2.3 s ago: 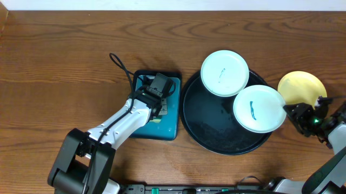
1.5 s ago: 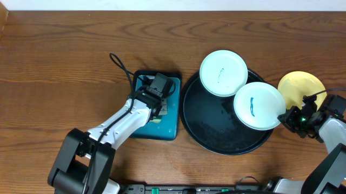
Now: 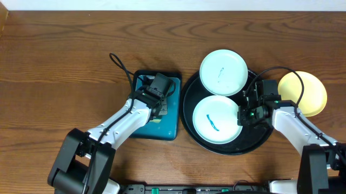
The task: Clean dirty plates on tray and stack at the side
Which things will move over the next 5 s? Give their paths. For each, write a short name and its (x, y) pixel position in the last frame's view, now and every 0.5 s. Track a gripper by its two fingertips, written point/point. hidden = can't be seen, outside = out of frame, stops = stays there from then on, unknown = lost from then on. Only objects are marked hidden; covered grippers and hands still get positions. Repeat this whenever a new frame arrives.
green and yellow sponge: (156, 109) (155, 100) (155, 99) (157, 103) (158, 102) (154, 97) (151, 92) (149, 90) (144, 87) (147, 81) (150, 77)
left gripper: (153, 109)/(162, 111) (152, 101)/(160, 103) (152, 100)/(160, 102) (154, 103)/(162, 105) (154, 102)/(163, 104) (150, 96)/(157, 98) (148, 89)/(151, 95) (144, 88)/(148, 94) (140, 87)/(145, 91) (143, 81)/(148, 84) (145, 77)/(151, 79)

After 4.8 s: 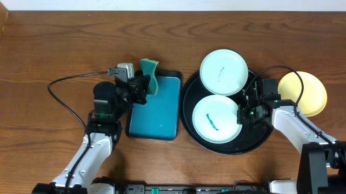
green and yellow sponge: (150, 77) (150, 77) (150, 77) (153, 86) (156, 95) (157, 101) (157, 103) (157, 106) stops
left gripper: (145, 77)/(150, 79) (145, 77)/(151, 79) (145, 77)/(151, 79) (148, 86)/(155, 88) (151, 95)/(158, 97) (152, 101)/(160, 103) (151, 103)/(160, 105) (149, 104)/(161, 107) (146, 101)/(163, 104) (146, 105)/(164, 108) (146, 107)/(164, 109)

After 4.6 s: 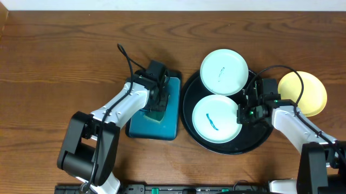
green and yellow sponge: (157, 107) (157, 107) (157, 107) (157, 107) (157, 108) (157, 108) (156, 99) (154, 85) (152, 84) (147, 85) (150, 85)
left gripper: (146, 106)/(164, 109) (146, 107)/(164, 109) (146, 107)/(164, 109) (149, 107)/(163, 110) (150, 108)/(162, 110) (152, 108)/(161, 110) (151, 100)/(160, 102) (150, 88)/(159, 90) (148, 85)/(155, 88) (142, 83)/(146, 88) (145, 84)/(150, 89)

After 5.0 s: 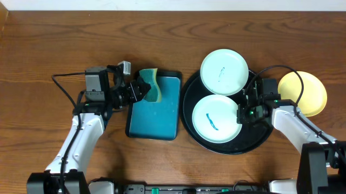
green and yellow sponge: (150, 85) (150, 86) (151, 88) (151, 92) (151, 96) (159, 91) (195, 96) (216, 117) (213, 116) (212, 114) (211, 112)
left gripper: (145, 84)/(150, 89) (145, 84)/(150, 89) (146, 87)/(151, 92) (147, 92)/(154, 96) (148, 98)/(156, 100) (155, 92)/(163, 95) (191, 97)/(198, 101) (213, 116)/(220, 120) (210, 115)/(217, 120) (210, 113)/(218, 118) (209, 111)/(216, 116)

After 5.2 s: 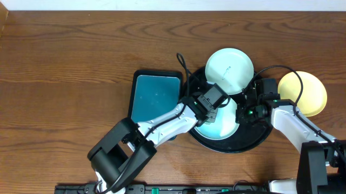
pale green plate with thick blue smear: (215, 116) (215, 116) (213, 115) (214, 108) (225, 101) (231, 99) (226, 101) (222, 97) (224, 93) (232, 93) (268, 89)
green and yellow sponge: (208, 109) (180, 95) (159, 100) (155, 102) (154, 104) (154, 106) stops
left gripper: (205, 108)/(212, 113) (176, 95)/(184, 100) (155, 100)/(164, 103) (151, 102)/(160, 105) (151, 104)/(160, 106) stops
right gripper: (236, 114)/(237, 119) (236, 114)/(237, 119) (234, 114)/(236, 118) (236, 109)/(237, 113) (244, 106)/(245, 110) (245, 106)/(247, 110) (239, 108)/(241, 112) (233, 108)/(236, 111) (231, 107)/(234, 109) (242, 105)/(245, 109) (279, 103)/(282, 107)

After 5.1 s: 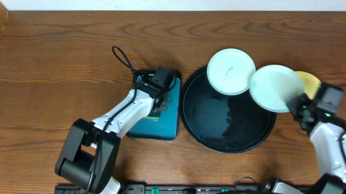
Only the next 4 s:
pale green plate with thick blue smear: (277, 88) (298, 88) (302, 90) (302, 92) stops
pale green plate with thin blue mark: (231, 72) (231, 72) (231, 72) (231, 72) (231, 72) (232, 72) (232, 74) (223, 94) (224, 105)
right gripper: (288, 103)/(291, 106) (305, 105)/(308, 108) (298, 97)/(301, 102) (286, 87)/(288, 94) (264, 83)/(267, 91) (247, 84)/(250, 91) (248, 86)/(249, 90) (243, 98)/(245, 101) (245, 106)/(247, 110)

